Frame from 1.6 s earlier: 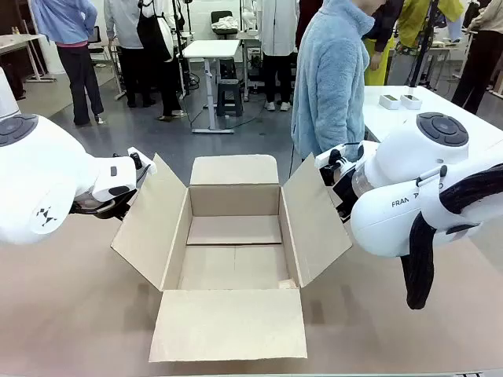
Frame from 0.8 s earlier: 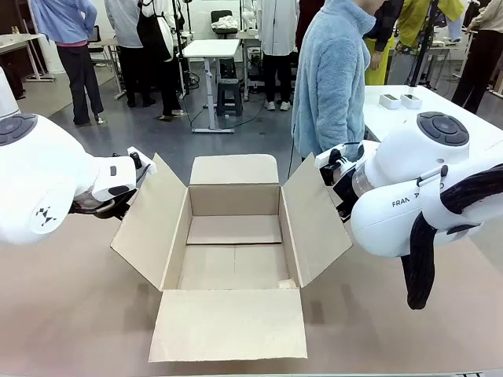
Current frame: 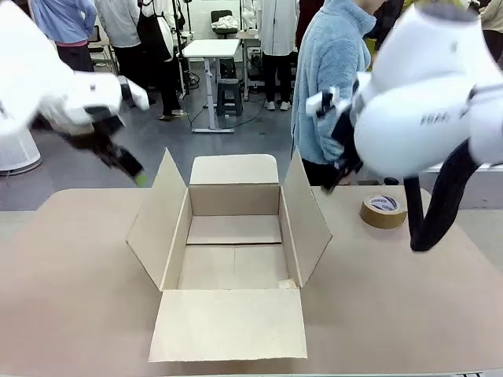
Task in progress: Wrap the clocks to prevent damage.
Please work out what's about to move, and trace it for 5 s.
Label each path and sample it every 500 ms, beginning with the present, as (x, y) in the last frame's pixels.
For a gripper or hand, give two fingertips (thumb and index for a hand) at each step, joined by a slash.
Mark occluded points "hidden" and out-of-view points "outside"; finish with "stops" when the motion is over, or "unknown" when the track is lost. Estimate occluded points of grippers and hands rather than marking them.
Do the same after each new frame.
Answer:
small white clock: hidden hidden (411, 101) hidden hidden hidden (442, 125) (442, 125) (442, 125) (442, 125) hidden
hand on the right: outside outside (410, 90)/(419, 89) (411, 91)/(420, 90) (413, 92)/(422, 93) (420, 94)/(428, 96) (428, 96)/(435, 98) (421, 97)/(429, 98) (404, 99)/(414, 96) (387, 100)/(399, 94) outside
robot's left gripper: (141, 181)/(115, 164) (117, 104)/(86, 86) (117, 111)/(91, 93) (100, 112)/(102, 100) (86, 123)/(93, 116) (88, 124)/(94, 118) (96, 125)/(97, 123) (95, 126)/(97, 123) (95, 124)/(96, 124) (94, 121)/(94, 121) (147, 127)/(147, 127)
robot's right gripper: (353, 170)/(325, 191) (362, 113)/(328, 137) (361, 118)/(333, 143) (378, 101)/(364, 111) (387, 111)/(383, 114) (383, 111)/(380, 114) (379, 115)/(377, 116) (376, 116)/(375, 117) (377, 116)/(377, 116) (374, 116)/(374, 116) (302, 150)/(302, 150)

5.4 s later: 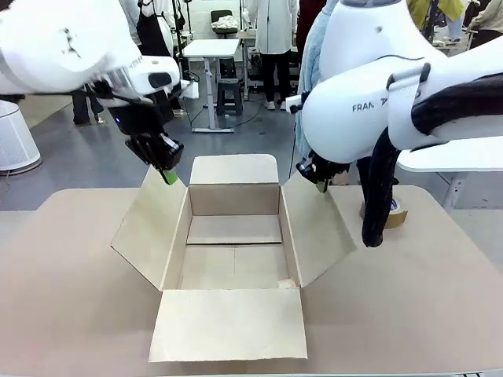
hand on the left: (348, 184)/(343, 192) outside outside outside outside outside (372, 91)/(377, 96) (369, 88)/(373, 94) outside outside outside
robot's left gripper: (172, 178)/(172, 178) (161, 200)/(161, 200) (139, 211)/(139, 211) (139, 234)/(139, 234) stops
robot's right gripper: (320, 188)/(320, 188) (320, 204)/(320, 204) (333, 211)/(333, 211) (327, 230)/(327, 230) (328, 236)/(328, 236) stops

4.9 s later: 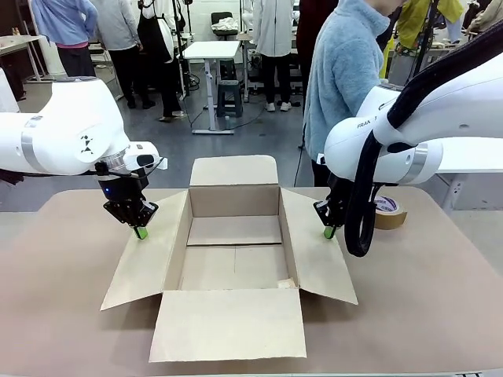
hand on the left: outside outside (465, 143)/(471, 146) (476, 144)/(489, 148) (486, 143)/(499, 145) outside outside outside outside outside (442, 142)/(446, 145)

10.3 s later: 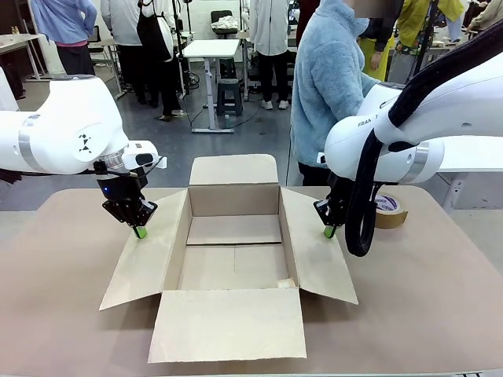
bubble wrap bundle: hidden hidden hidden hidden hidden hidden hidden hidden (277, 127) (252, 113) (244, 163)
hand on the left: outside outside outside outside outside outside outside (340, 111)/(341, 118) (263, 117)/(255, 130) (240, 104)/(226, 118) (230, 150)/(215, 167)
hand on the right: outside outside outside outside outside outside outside (343, 107)/(354, 114) (294, 117)/(299, 127) (281, 112)/(280, 123) (268, 153)/(274, 168)

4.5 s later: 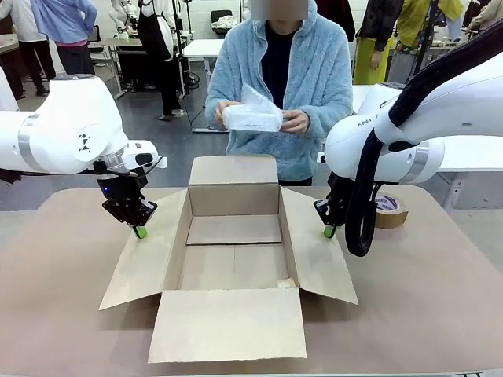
bubble wrap bundle: (252, 113) (244, 163) (236, 213) (231, 242) stops
hand on the left: (240, 104)/(226, 118) (230, 150)/(215, 167) (221, 197)/(204, 217) (211, 219)/(195, 239) (200, 205)/(191, 219) (189, 191)/(186, 200) (185, 188)/(183, 196) outside outside outside outside
hand on the right: (281, 112)/(280, 123) (268, 153)/(274, 168) (255, 193)/(268, 213) (247, 218)/(264, 240) outside outside outside (289, 189)/(294, 196) (291, 189)/(296, 196) (294, 189)/(298, 196) (296, 188)/(300, 196)
robot's left gripper: (142, 236)/(142, 236) (142, 236)/(142, 236) (142, 236)/(142, 236) (142, 236)/(142, 236) (142, 236)/(142, 236) (120, 217)/(120, 217) (58, 194)/(58, 194) (59, 202)/(59, 202) (37, 209)/(37, 209) (43, 208)/(43, 208) (57, 207)/(57, 207)
robot's right gripper: (328, 235)/(328, 235) (328, 235)/(328, 235) (328, 235)/(328, 235) (328, 235)/(328, 235) (328, 235)/(328, 235) (350, 213)/(350, 213) (419, 187)/(419, 187) (412, 190)/(412, 190) (434, 200)/(434, 200) (425, 196)/(425, 196) (418, 194)/(418, 194)

